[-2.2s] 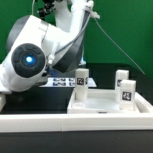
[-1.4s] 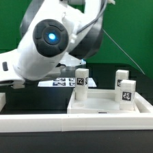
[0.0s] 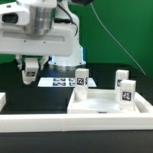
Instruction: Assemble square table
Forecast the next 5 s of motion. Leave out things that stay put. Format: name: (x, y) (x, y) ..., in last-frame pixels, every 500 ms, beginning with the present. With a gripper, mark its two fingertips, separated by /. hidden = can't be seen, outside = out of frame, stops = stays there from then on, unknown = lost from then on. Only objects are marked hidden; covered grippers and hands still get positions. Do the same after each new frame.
white table leg: (30, 71) (36, 74) (47, 74) (58, 75) (70, 76) (71, 78) (73, 80) (76, 81) (79, 83) (80, 86) (78, 87)
gripper: (22, 70)/(34, 70) (29, 71)/(41, 72) (38, 71)/(51, 71) (51, 70)/(64, 70) (60, 72)/(74, 72) (63, 72)/(76, 73) (65, 72)/(79, 73) (69, 73)/(83, 74) (72, 75)/(85, 76) (73, 78)/(86, 79) (71, 79)/(84, 80)

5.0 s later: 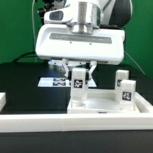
white table leg: (78, 87) (80, 87) (80, 91) (80, 91) (80, 91) (80, 91) (80, 91) (80, 91) (80, 91) (80, 91) (77, 91)
white square tabletop with attached legs: (103, 103) (103, 103) (103, 103) (101, 103) (100, 103) stops
gripper: (71, 79)/(84, 80) (74, 79)/(86, 80) (74, 84)/(87, 85) (73, 85)/(86, 87) (68, 85)/(92, 87) (64, 80)/(92, 84) (65, 79)/(93, 81) (68, 85)/(97, 85) (66, 84)/(94, 84) (67, 83)/(87, 83) (71, 83)/(84, 83)

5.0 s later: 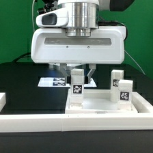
white table leg: (77, 91) (79, 91) (83, 92) (86, 92) (87, 92) (87, 92) (87, 92) (87, 92) (87, 92) (86, 91) (85, 91)
gripper: (71, 83)/(84, 83) (71, 83)/(83, 84) (76, 83)/(84, 85) (80, 83)/(84, 86) (78, 83)/(88, 87) (80, 83)/(100, 87) (76, 85)/(103, 86) (75, 85)/(103, 85) (72, 86)/(98, 85) (79, 86)/(91, 85) (78, 86)/(90, 86)

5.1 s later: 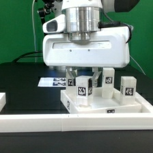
white table leg: (84, 92) (86, 92) (87, 92) (88, 92) (89, 92) (89, 92) (89, 92) (89, 92) (88, 92) (88, 92) (91, 92)
white square tabletop with attached legs: (99, 101) (98, 101) (98, 101) (98, 101) (98, 101) (98, 101) (98, 101) (98, 101) (98, 101) (97, 101) (93, 100)
gripper: (78, 86)/(90, 86) (81, 86)/(89, 87) (84, 85)/(87, 88) (83, 85)/(89, 89) (80, 85)/(97, 89) (78, 86)/(102, 88) (76, 86)/(103, 87) (74, 87)/(102, 86) (80, 86)/(94, 86) (81, 86)/(93, 86) (85, 86)/(96, 87)

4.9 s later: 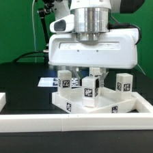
white table leg: (90, 92) (94, 92) (99, 93) (101, 93) (101, 93) (101, 93) (101, 93) (101, 93) (100, 93) (100, 93) (103, 93)
white square tabletop with attached legs: (94, 100) (91, 101) (86, 101) (86, 101) (86, 101) (86, 101) (86, 101) (86, 101) (86, 101) (86, 102) (85, 102)
gripper: (85, 86)/(96, 87) (89, 86)/(98, 88) (98, 86)/(100, 88) (96, 85)/(101, 89) (94, 85)/(112, 89) (88, 86)/(115, 87) (86, 87)/(115, 86) (91, 87)/(109, 86) (93, 87)/(106, 87) (94, 86)/(105, 87) (98, 86)/(104, 88)

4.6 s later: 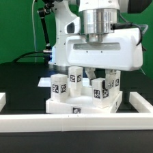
white table leg: (101, 93) (104, 93) (105, 94) (105, 94) (105, 94) (105, 94) (105, 94) (104, 94) (101, 93) (101, 93) (102, 93)
gripper: (95, 86)/(105, 88) (100, 86)/(104, 88) (101, 86)/(103, 89) (101, 85)/(104, 90) (96, 85)/(112, 89) (93, 86)/(116, 89) (91, 86)/(119, 88) (88, 87)/(115, 87) (95, 87)/(107, 87) (95, 86)/(105, 87) (99, 86)/(104, 88)

